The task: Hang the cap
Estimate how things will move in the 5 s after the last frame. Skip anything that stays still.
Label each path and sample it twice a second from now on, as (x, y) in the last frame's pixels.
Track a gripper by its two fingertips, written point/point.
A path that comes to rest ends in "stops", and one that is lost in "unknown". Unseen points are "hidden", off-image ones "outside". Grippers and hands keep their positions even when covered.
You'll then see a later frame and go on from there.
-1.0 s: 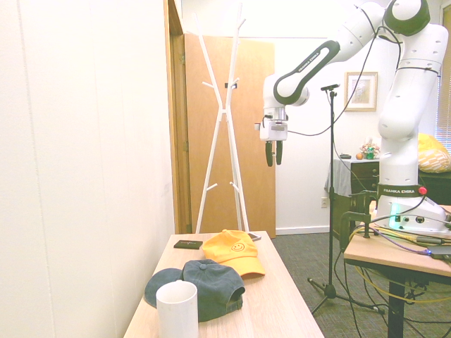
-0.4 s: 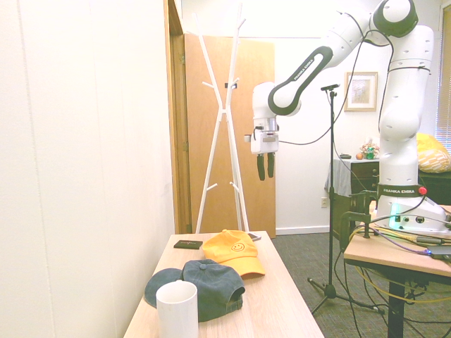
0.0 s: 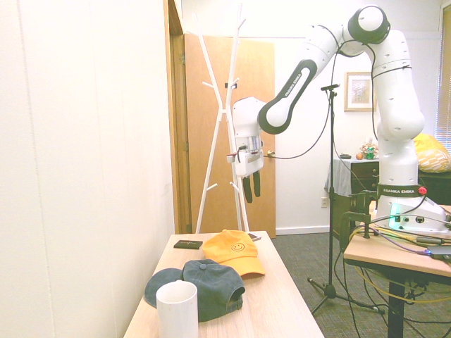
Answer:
yellow smiley cap: (233, 253) (233, 253) (233, 253) (233, 253) (233, 252) (233, 251) (233, 246) (235, 211) (240, 172) (247, 131) (246, 101)
robot gripper: (249, 202)/(258, 196) (231, 225)/(239, 217) (223, 236)/(231, 226) (221, 236)/(229, 227) (222, 234)/(226, 230) (223, 233)/(225, 230) (225, 226)/(228, 223) (230, 188)/(231, 186) (236, 150)/(237, 147) (243, 111)/(244, 108) (243, 82)/(245, 80)

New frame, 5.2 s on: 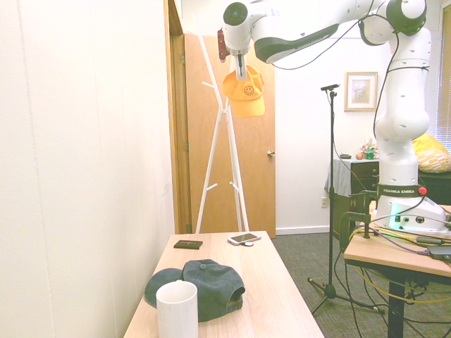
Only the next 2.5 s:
yellow smiley cap: (245, 91) (242, 94) (240, 97) (238, 101) (237, 104) (237, 108)
robot gripper: (242, 72)/(244, 69) (239, 75)/(241, 72) (236, 78)/(237, 75) (233, 83)/(235, 78) (230, 89)/(233, 80) (228, 95)/(231, 82)

